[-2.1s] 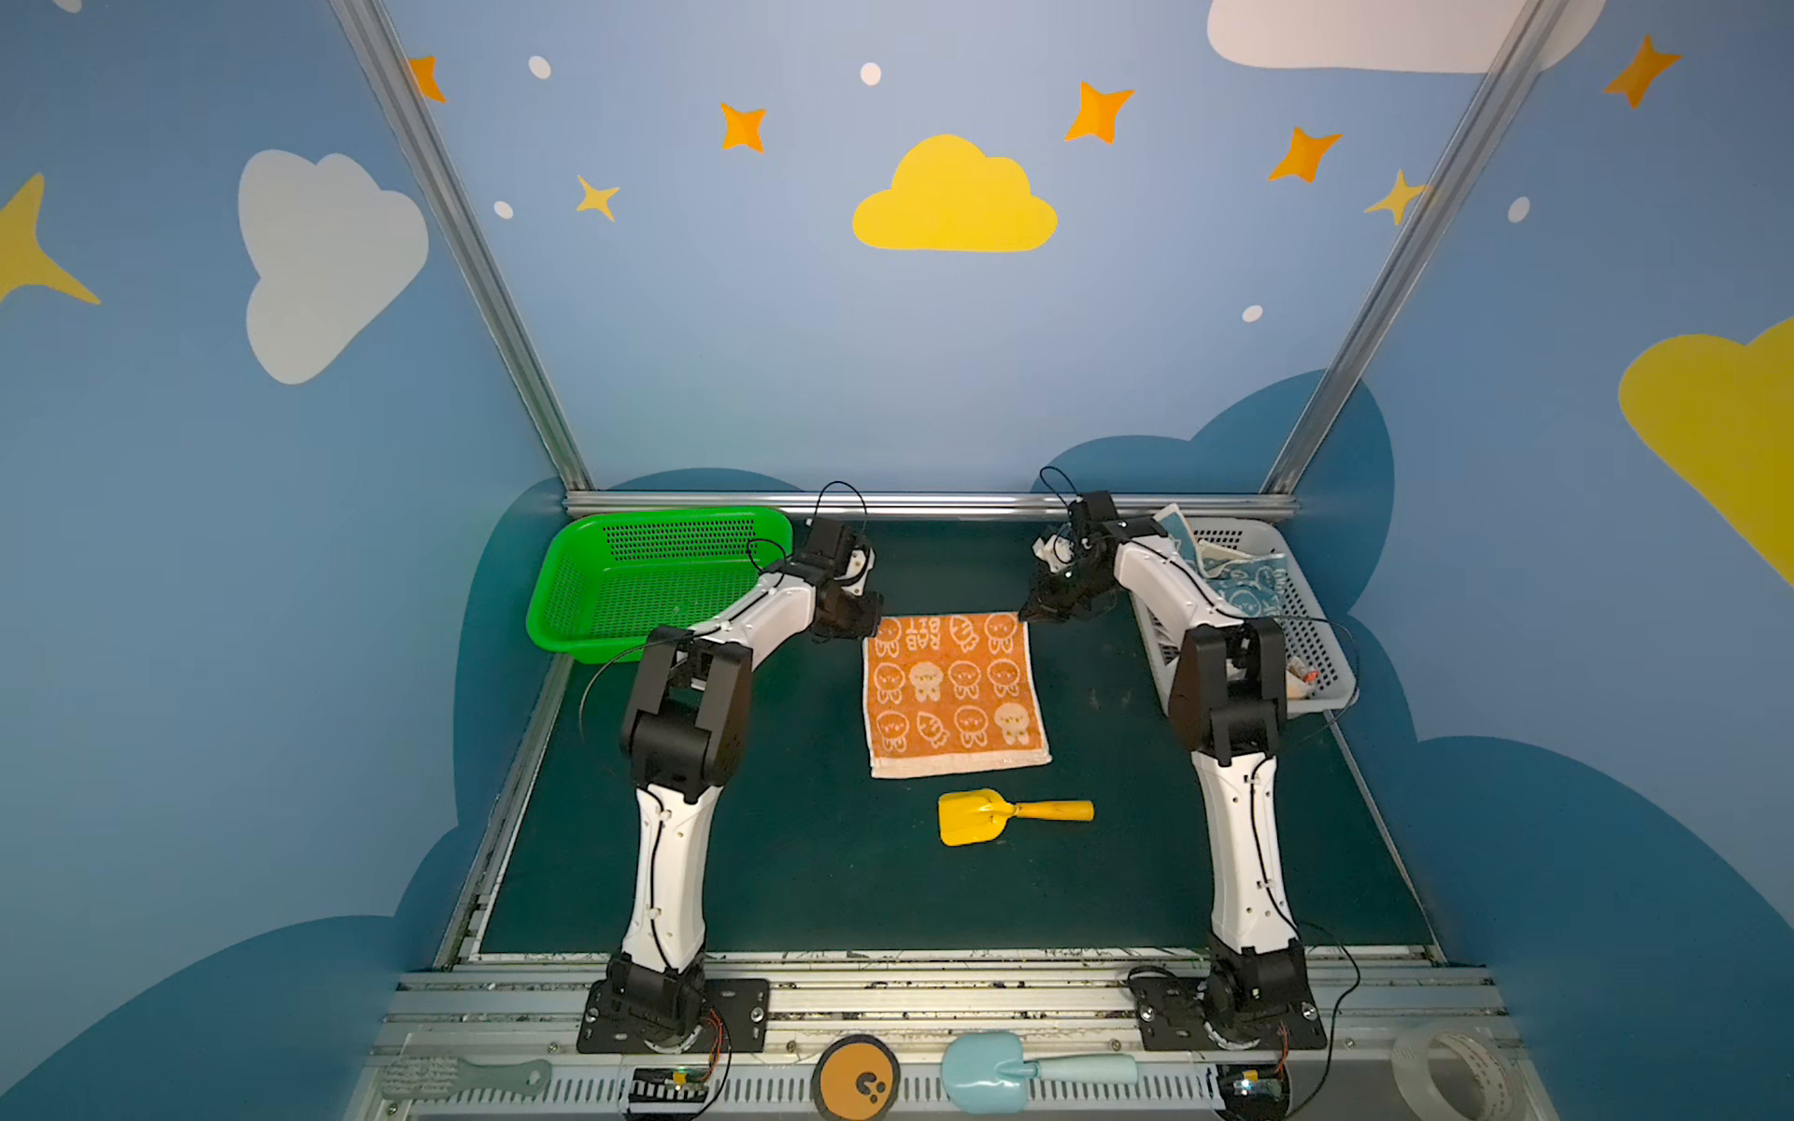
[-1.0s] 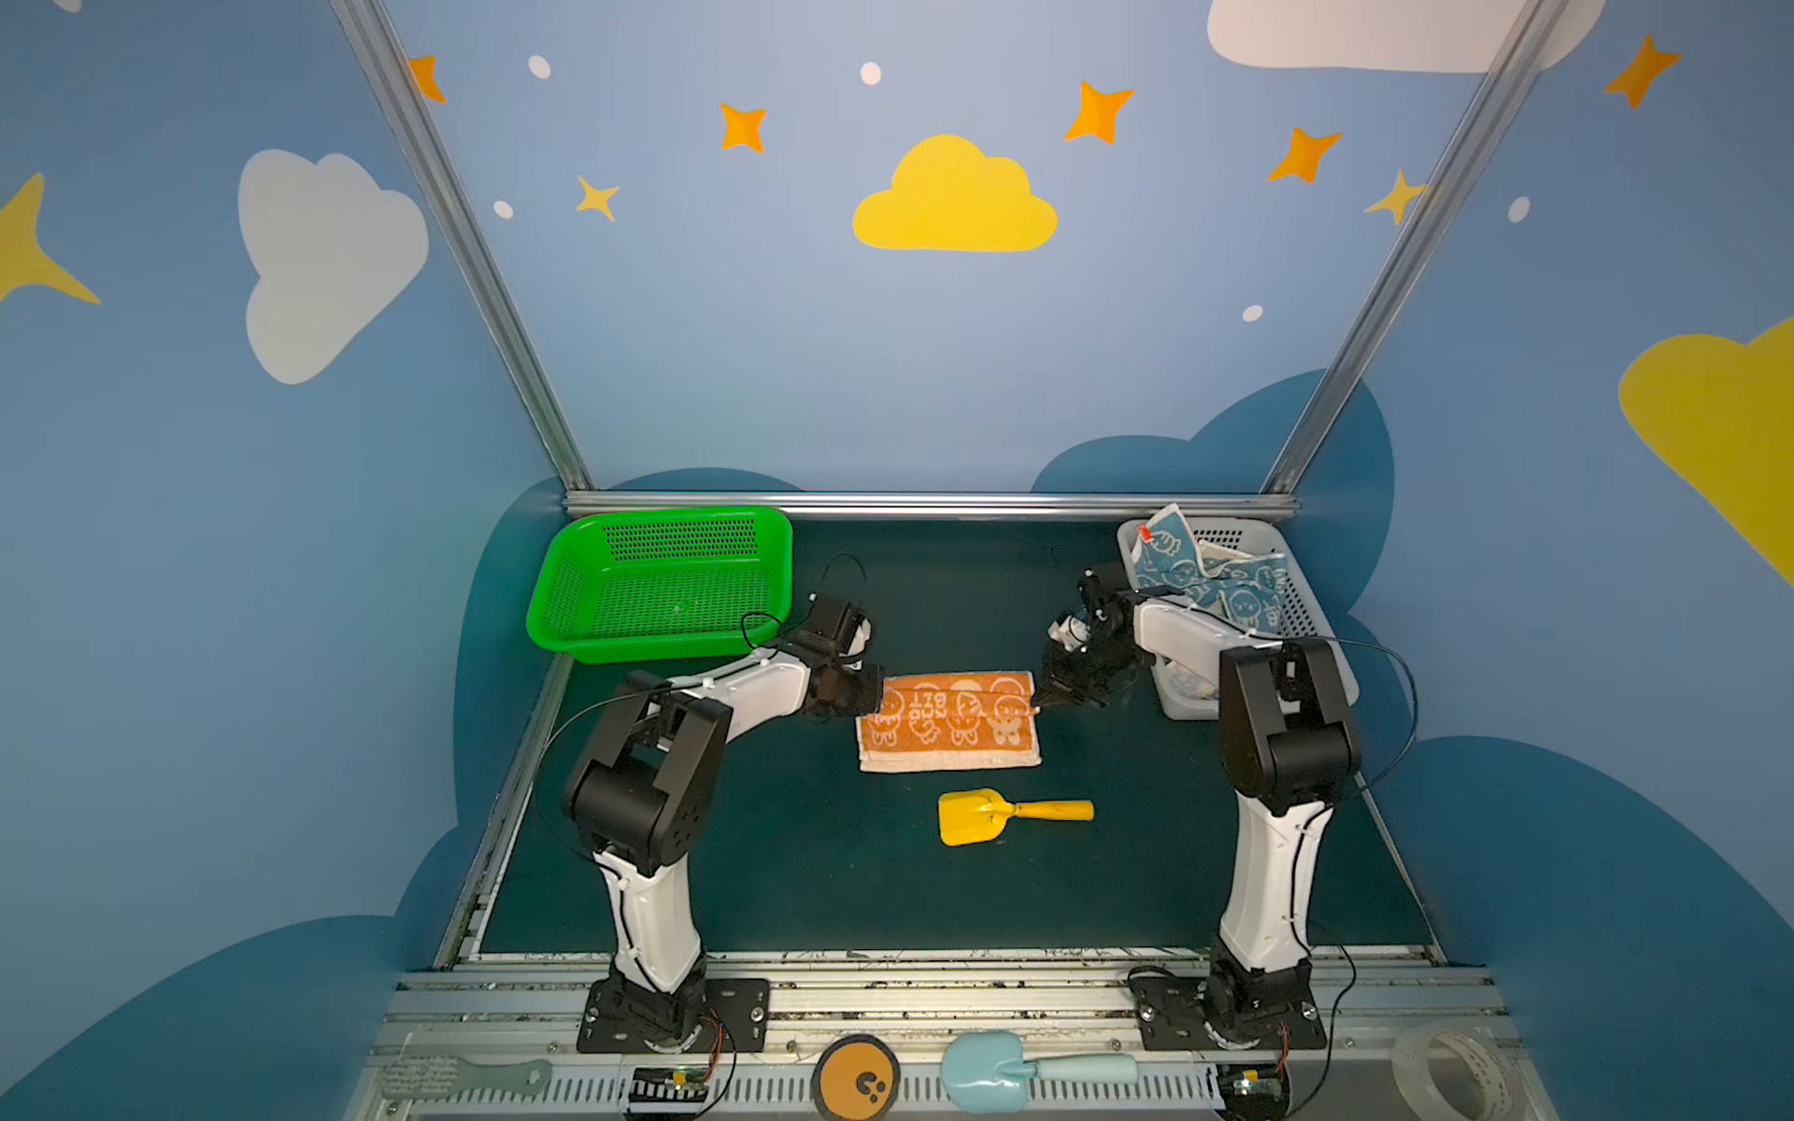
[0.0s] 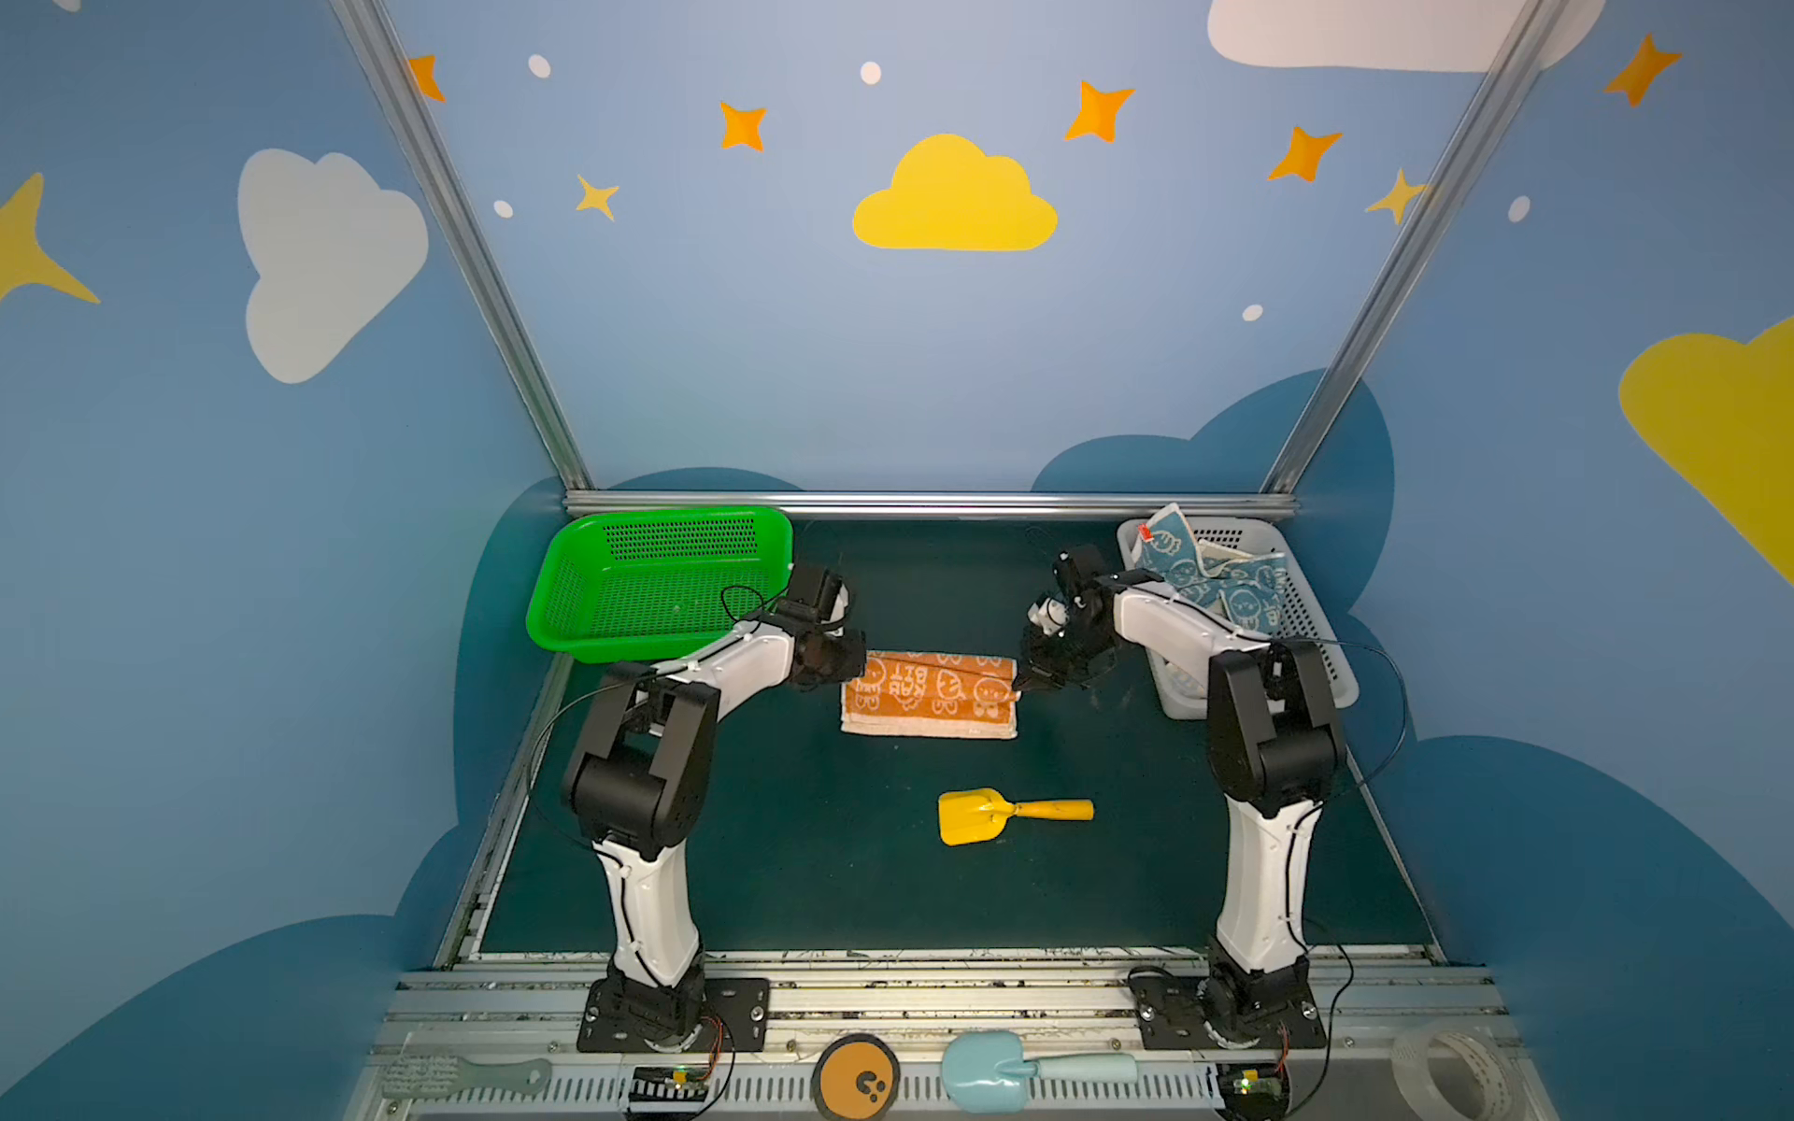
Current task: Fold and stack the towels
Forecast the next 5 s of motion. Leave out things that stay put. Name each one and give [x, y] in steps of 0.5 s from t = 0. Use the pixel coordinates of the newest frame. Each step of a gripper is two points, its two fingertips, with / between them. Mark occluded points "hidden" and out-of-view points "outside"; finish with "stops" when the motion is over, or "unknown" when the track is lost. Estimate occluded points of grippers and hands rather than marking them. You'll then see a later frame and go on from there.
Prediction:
robot's left gripper: [853, 664]/[853, 664] [852, 679]/[852, 679] [851, 673]/[851, 673] [844, 690]/[857, 688] [831, 661]/[889, 655] [858, 716]/[910, 699] [859, 713]/[911, 699] [832, 683]/[891, 672] [841, 710]/[896, 701] [865, 710]/[877, 709] [864, 659]/[865, 659]
robot's right gripper: [1017, 687]/[1017, 687] [1016, 700]/[1016, 700] [1018, 690]/[1018, 690] [1011, 706]/[1018, 709] [988, 685]/[1030, 698] [962, 701]/[1001, 722] [970, 709]/[1008, 730] [985, 671]/[1032, 686] [977, 705]/[1026, 718] [959, 704]/[1007, 717] [950, 687]/[998, 697]

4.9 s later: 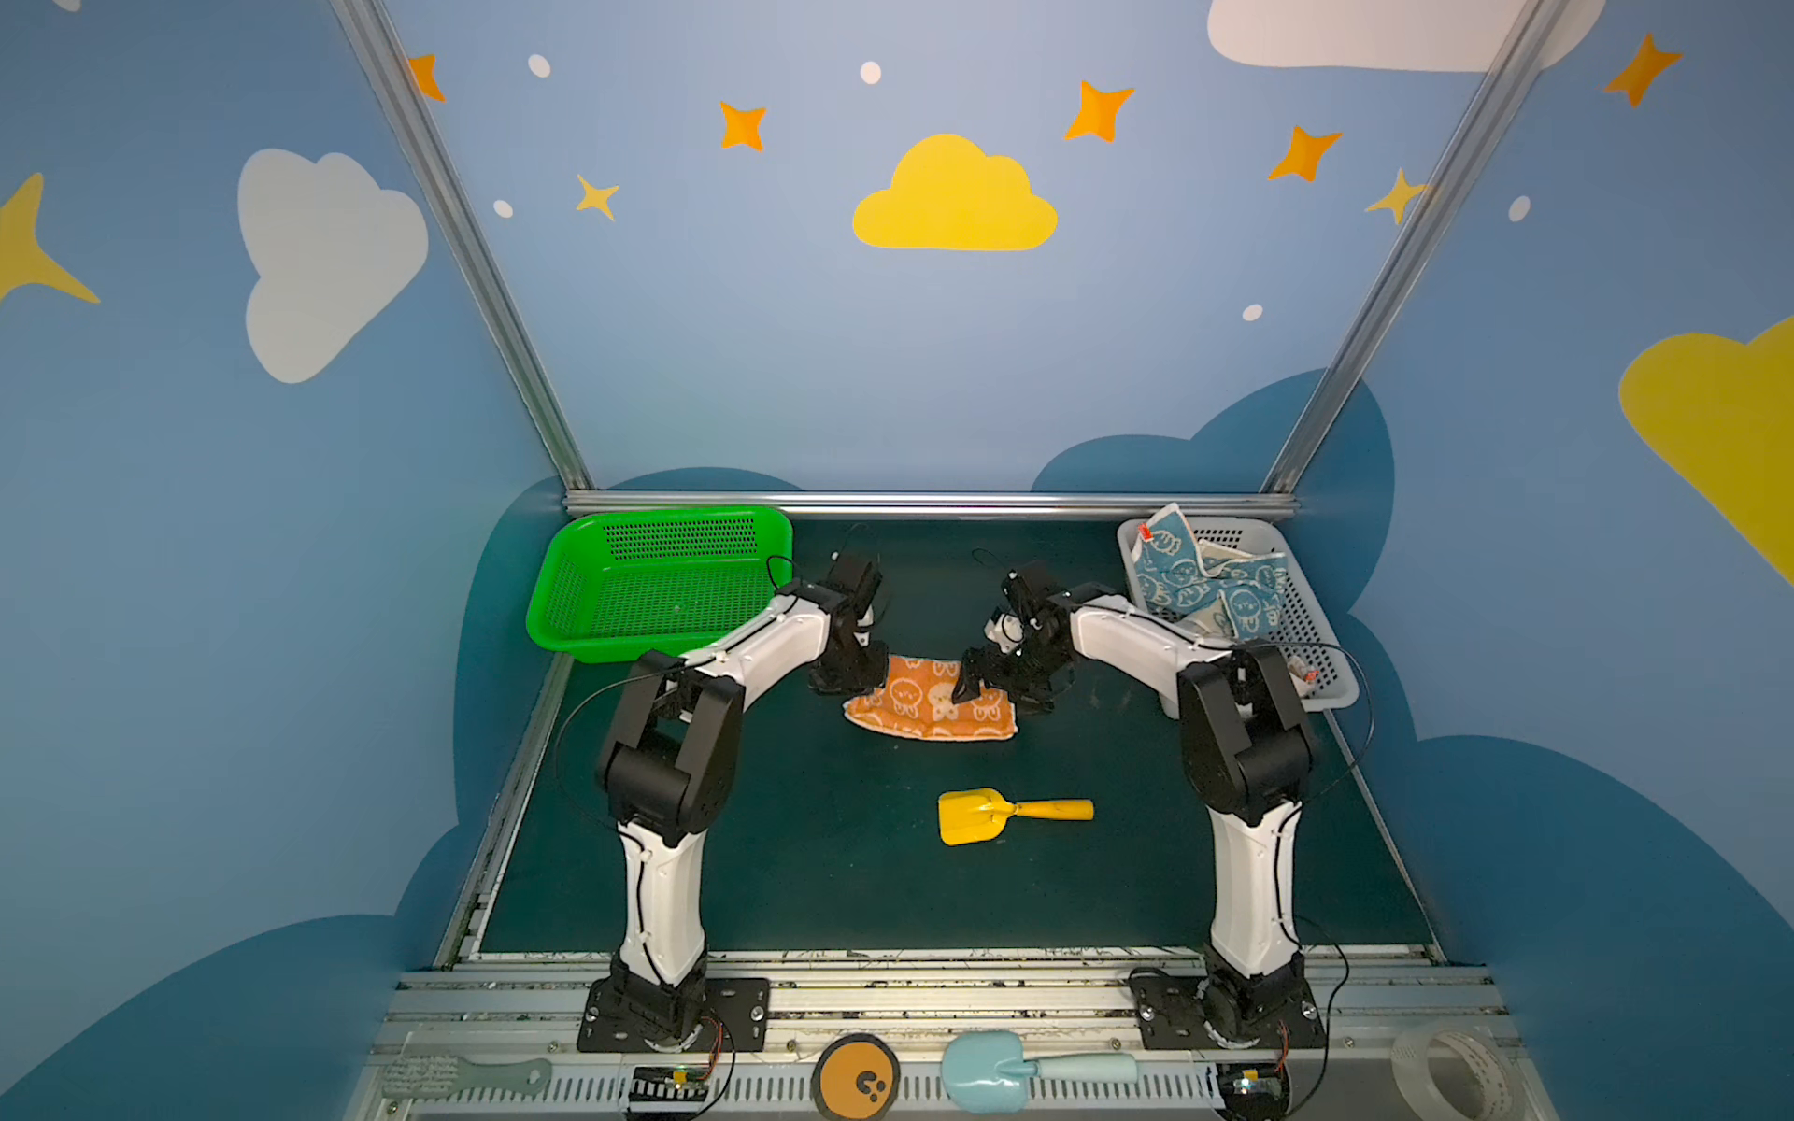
orange patterned towel: [931, 698] [859, 603] [782, 563] [744, 581] [713, 593] [690, 599] stops
robot's left gripper: [866, 689]/[867, 689] [809, 554]/[810, 555] [738, 530]/[739, 530] [692, 587]/[693, 587] [670, 590]/[670, 591] [631, 593]/[632, 593] [638, 598]/[639, 598] [621, 593]/[628, 593] [583, 574]/[648, 570] [710, 464]/[781, 485] [946, 497]/[1001, 539]
robot's right gripper: [955, 700]/[1003, 712] [915, 616]/[962, 623] [871, 608]/[915, 603] [842, 590]/[888, 581] [836, 588]/[882, 578] [836, 587]/[881, 579] [836, 588]/[881, 581] [837, 589]/[882, 584] [845, 586]/[890, 581] [1017, 531]/[1077, 535] [1180, 583]/[1237, 615]

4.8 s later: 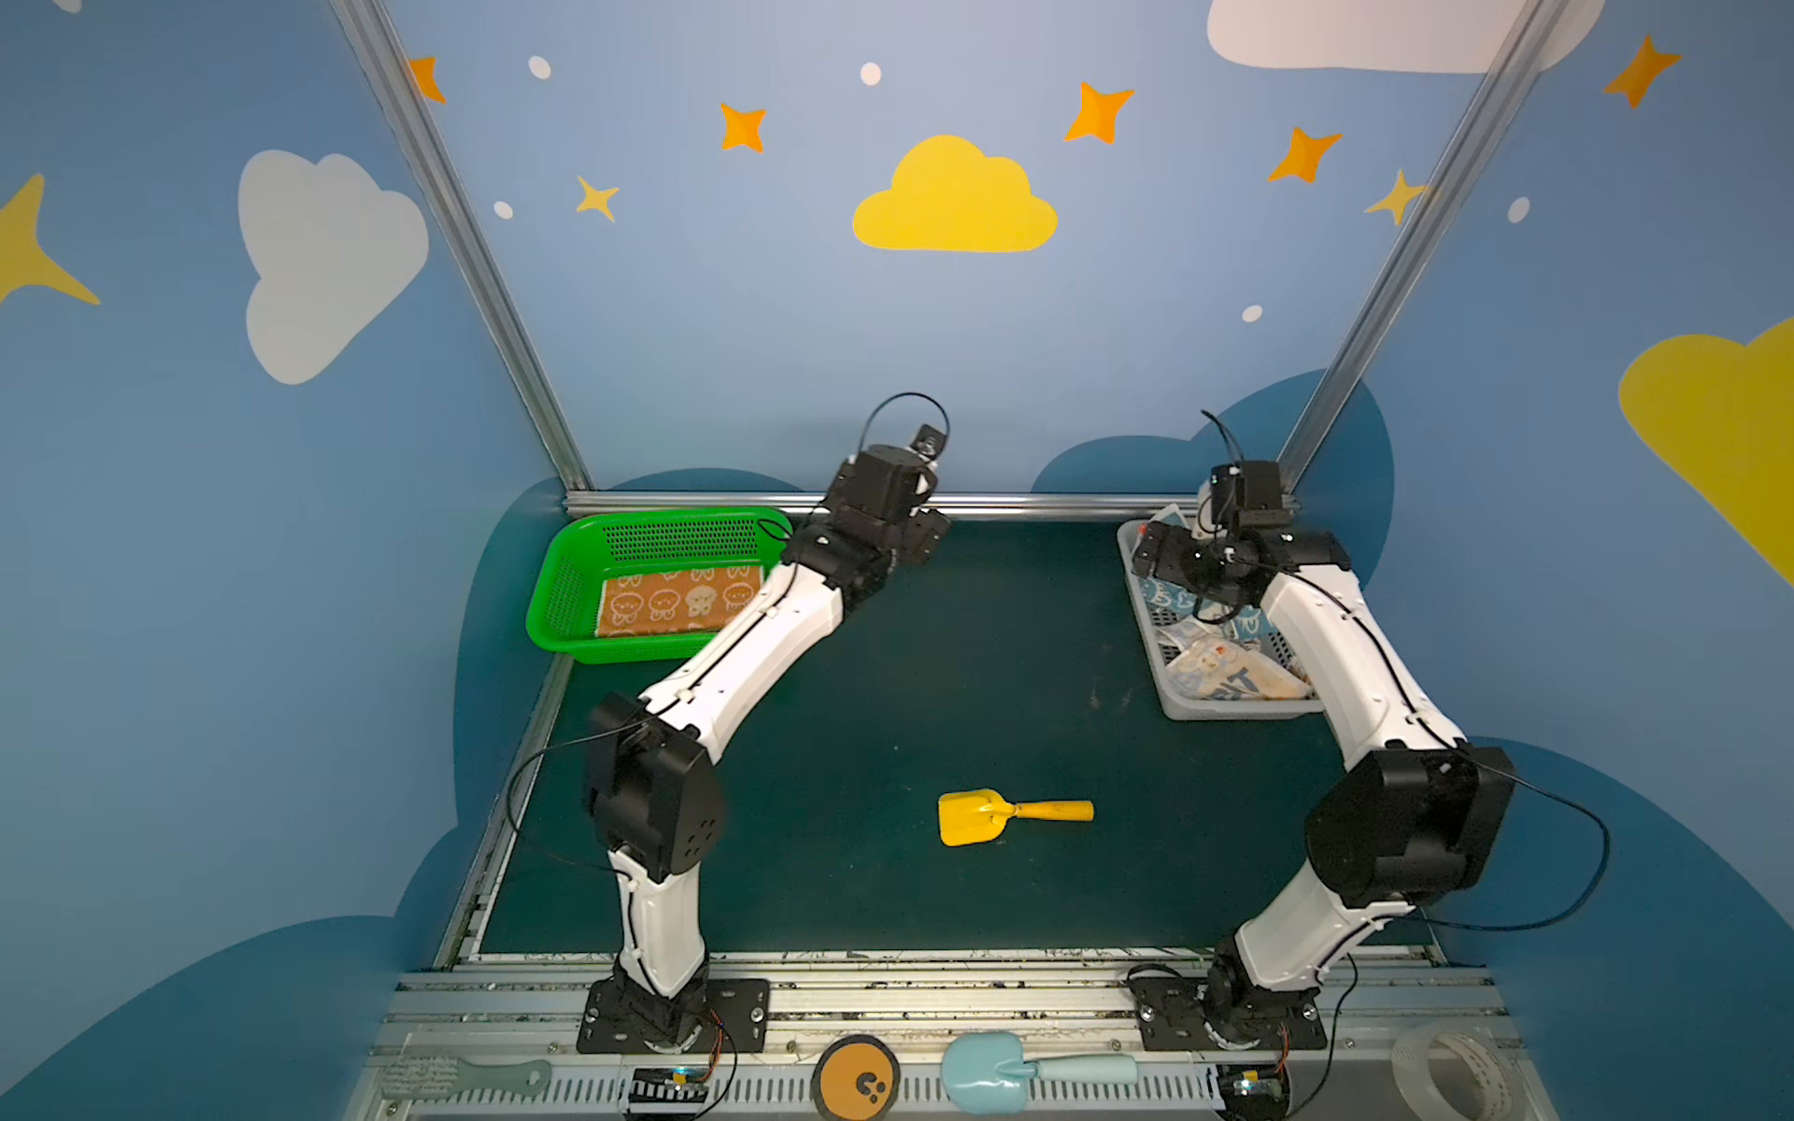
blue and cream patterned towel: [1208, 577] [1208, 577] [1208, 583] [1208, 585] [1185, 577] [1083, 548] [975, 611] [961, 619] [928, 591] [948, 609] [954, 615]
robot's left gripper: [855, 474]/[918, 509] [1040, 537]/[1082, 588] [1068, 528]/[1106, 580] [1061, 546]/[1096, 597] [1025, 551]/[1064, 600] [872, 541]/[940, 567] [782, 581]/[856, 587] [777, 617]/[848, 617] [772, 605]/[847, 602] [802, 615]/[872, 616] [821, 625]/[889, 628]
robot's right gripper: [1138, 555]/[1201, 577] [1189, 574]/[1230, 617] [1158, 567]/[1187, 607] [1163, 590]/[1169, 599] [1170, 561]/[1170, 561] [1026, 491]/[1027, 491] [938, 550]/[938, 550] [895, 608]/[895, 608] [943, 486]/[943, 486] [984, 535]/[996, 545] [989, 545]/[1027, 558]

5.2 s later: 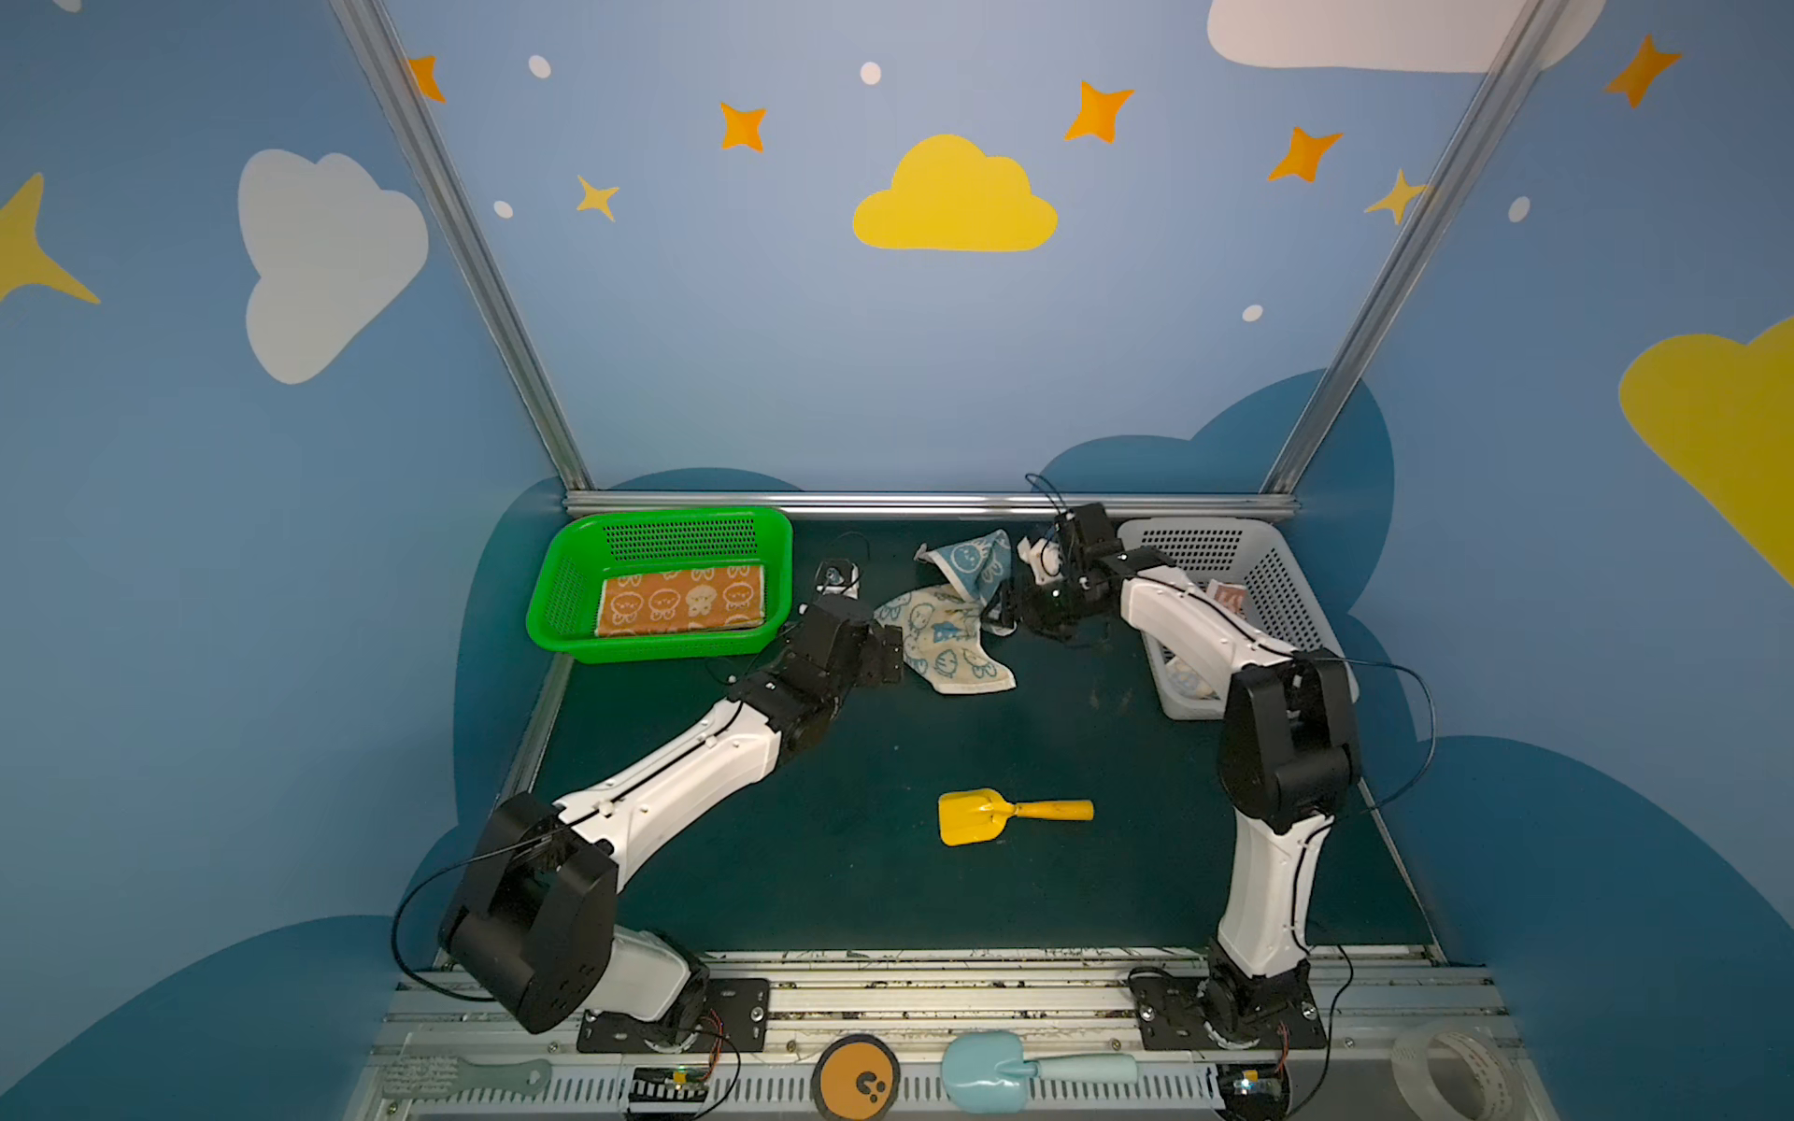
blue and cream patterned towel: [953, 614] [948, 614] [947, 614] [972, 606] [977, 608] [955, 592] [936, 580] [917, 631] [933, 647] stops
robot's left gripper: [821, 629]/[891, 631] [824, 646]/[894, 649] [819, 649]/[889, 651] [823, 655]/[892, 658] [862, 655]/[925, 663] [878, 667]/[940, 670] [839, 661]/[903, 656] [802, 659]/[868, 649] [817, 692]/[881, 688] stops
robot's right gripper: [985, 615]/[1019, 625] [979, 665]/[1004, 670] [959, 652]/[959, 652] [1028, 619]/[1028, 619] [1017, 616]/[1018, 616] [964, 528]/[964, 528] [923, 535]/[924, 535] [959, 605]/[960, 606] [994, 668]/[994, 668] [991, 689]/[1027, 702] [985, 710]/[1030, 723]

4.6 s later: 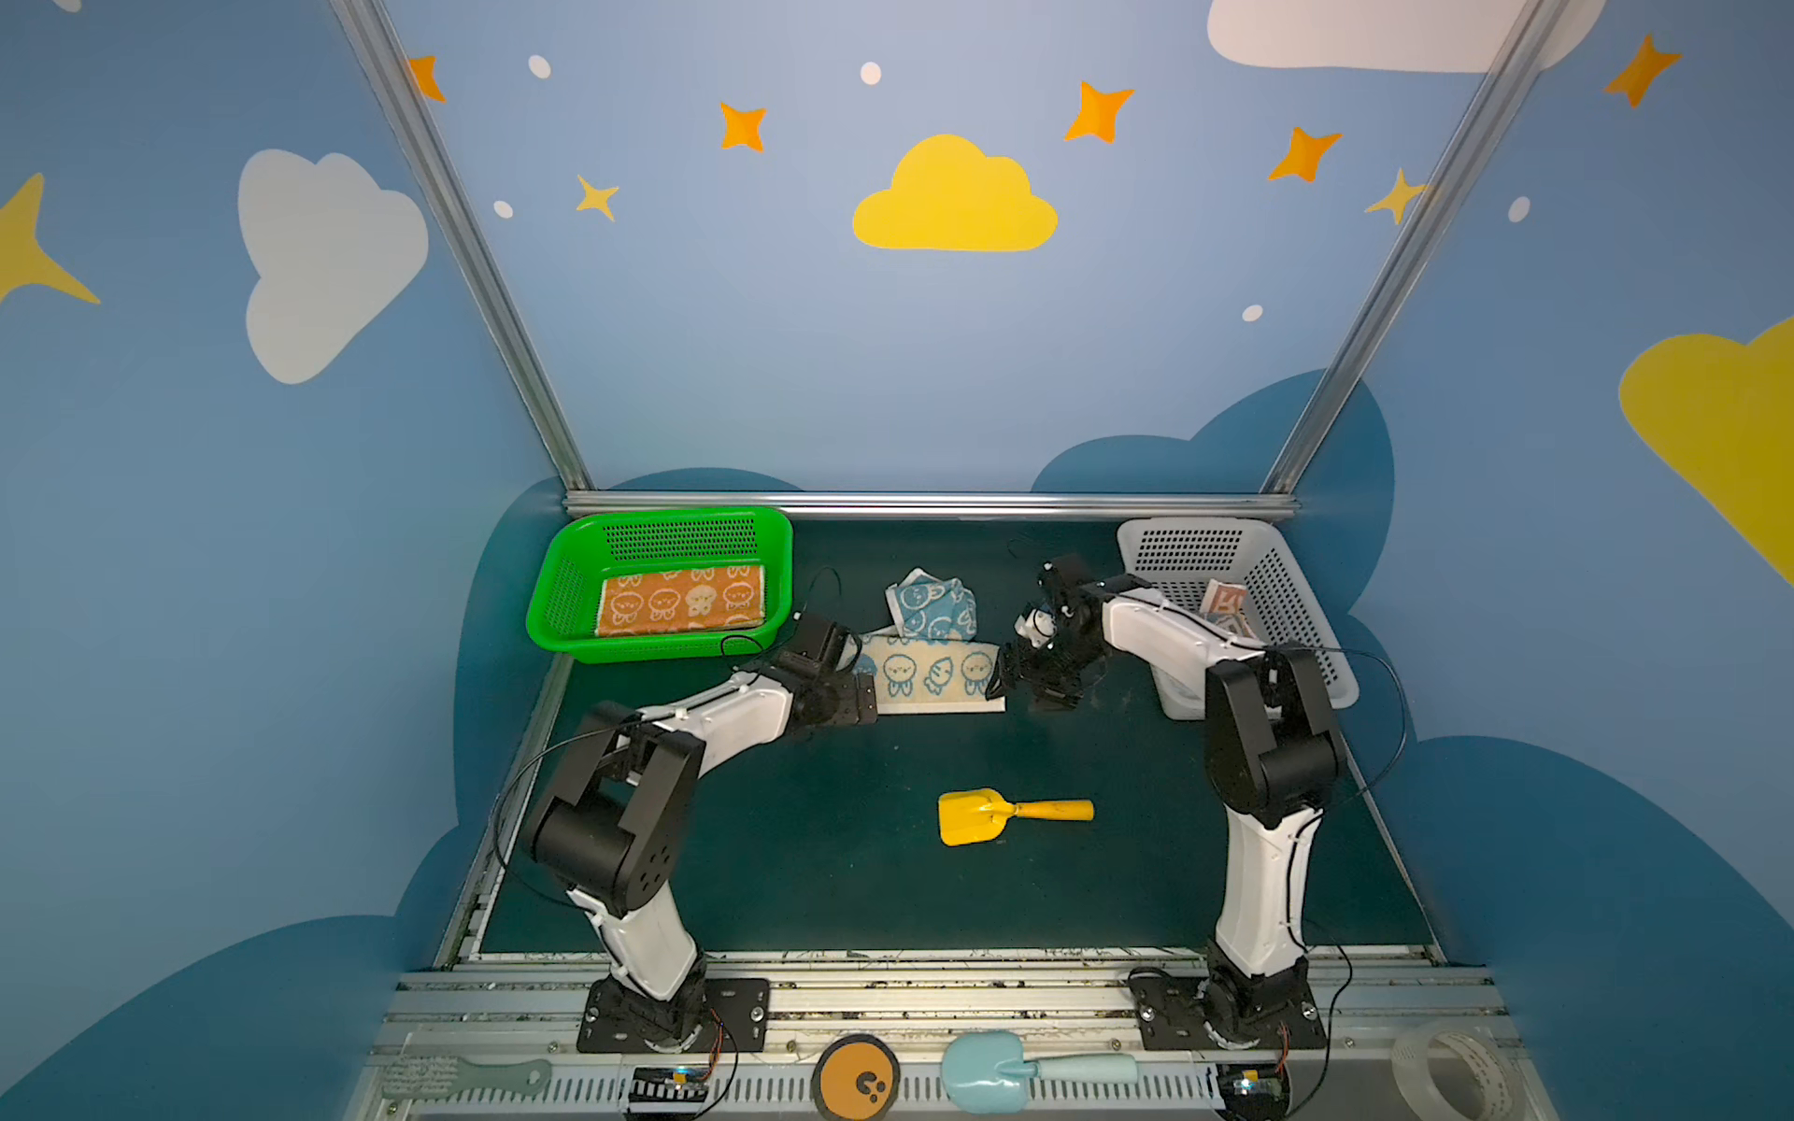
blue and cream patterned towel: [931, 647] [929, 647] [928, 648] [931, 650] [929, 659] [927, 670] [925, 670] [924, 671] [919, 654] [908, 583] [920, 577]
robot's left gripper: [806, 709]/[868, 701] [826, 702]/[870, 694] [838, 699]/[863, 695] [848, 705]/[862, 704] [859, 714]/[859, 714] [850, 737]/[850, 737] [850, 738]/[850, 738] [848, 739]/[848, 739] [841, 727]/[841, 727] [826, 538]/[826, 538] [795, 449]/[795, 449]
robot's right gripper: [990, 696]/[1029, 708] [984, 709]/[1029, 722] [984, 708]/[1028, 720] [984, 707]/[1028, 719] [985, 706]/[1027, 719] [992, 702]/[1024, 711] [987, 726]/[1014, 730] [1000, 733]/[1008, 732] [989, 733]/[990, 733] [979, 537]/[980, 537] [1025, 451]/[1026, 451]

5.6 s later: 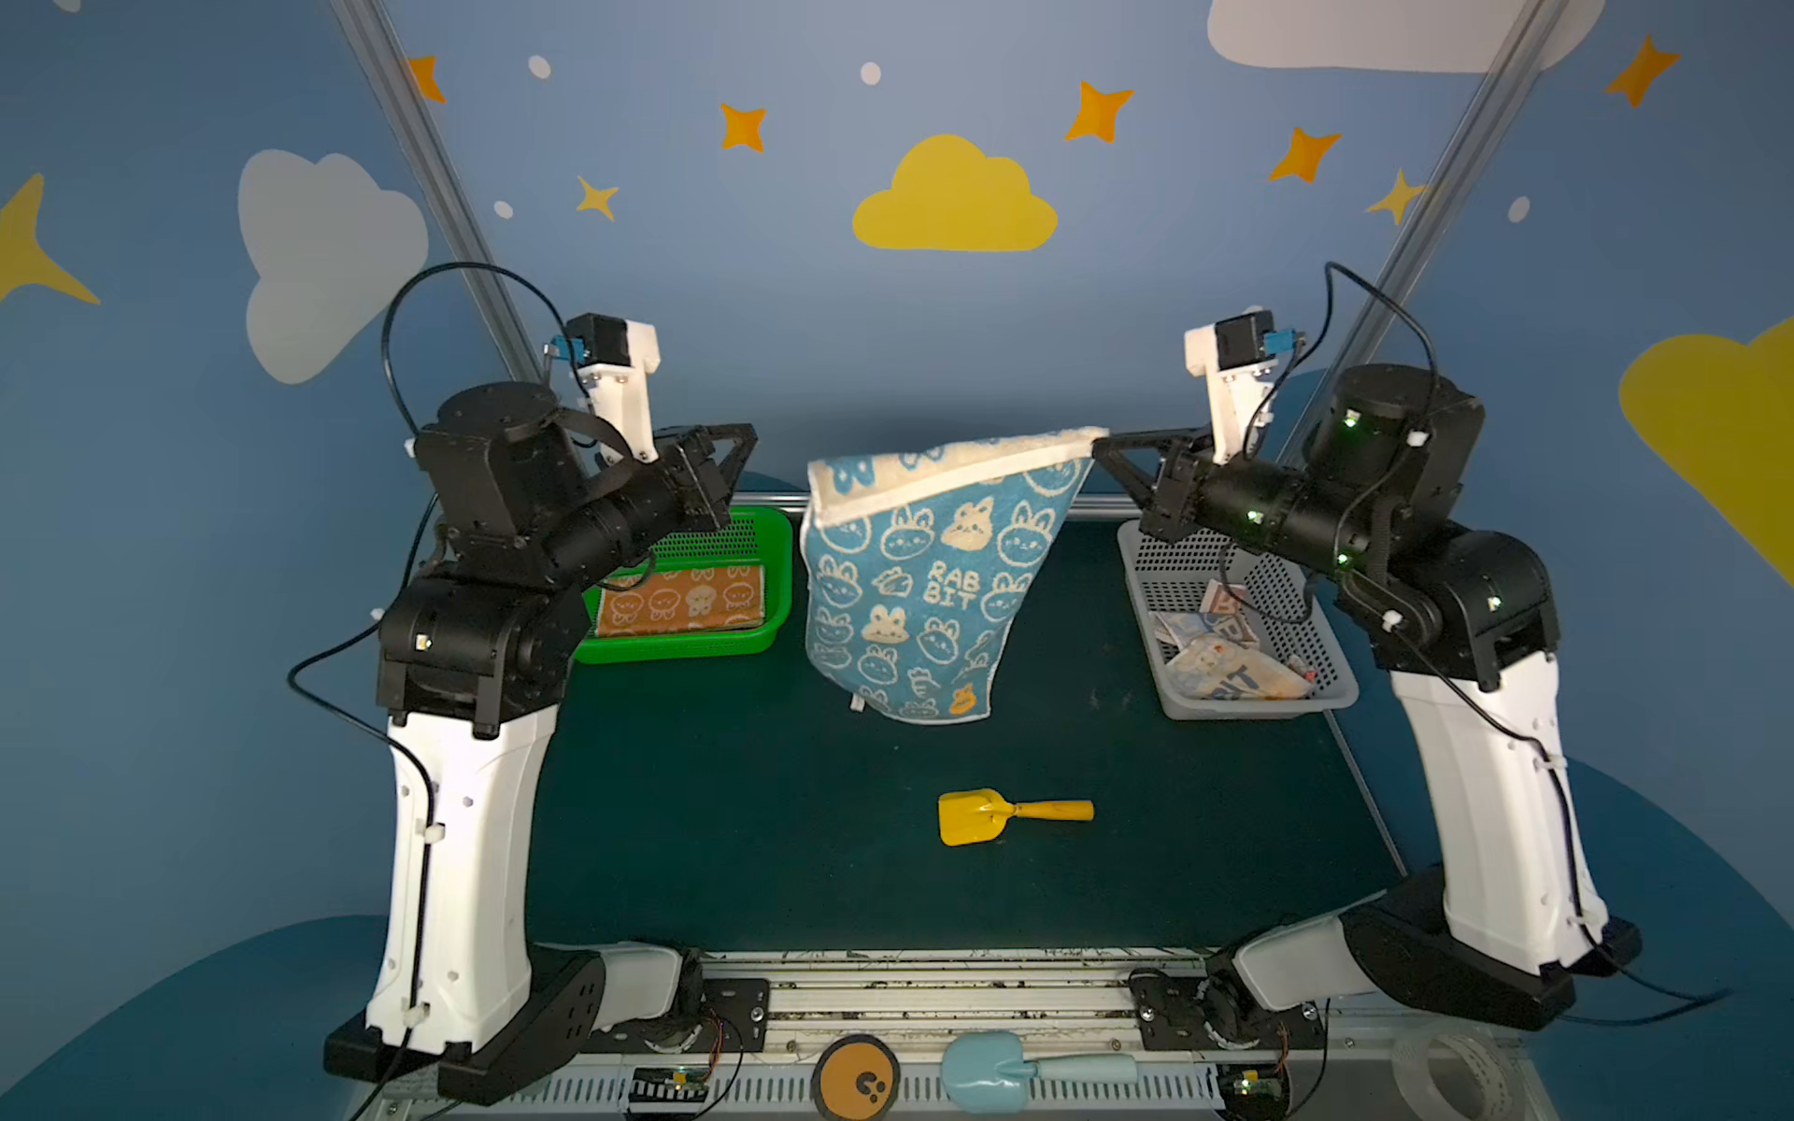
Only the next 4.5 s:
blue and cream patterned towel: [933, 569] [1116, 631] [1046, 621] [1019, 617] [1024, 617] [1026, 617] [1026, 617] [1026, 617] [1020, 611] [964, 564]
robot's left gripper: [747, 434]/[747, 434] [816, 484]/[816, 484] [900, 560]/[936, 553] [903, 582]/[958, 588] [914, 556]/[958, 570] [932, 557]/[959, 567] [952, 562]/[960, 565] [954, 564]/[965, 568] [961, 571]/[961, 571] [877, 451]/[877, 451]
robot's right gripper: [1098, 441]/[1098, 440] [1048, 464]/[1049, 464] [1035, 466]/[1036, 467] [1033, 467]/[1033, 467] [1038, 468]/[1039, 468] [1045, 465]/[1045, 465] [1048, 470]/[1048, 470] [1048, 472]/[1048, 472] [1050, 470]/[1051, 470] [1065, 451]/[1065, 451]

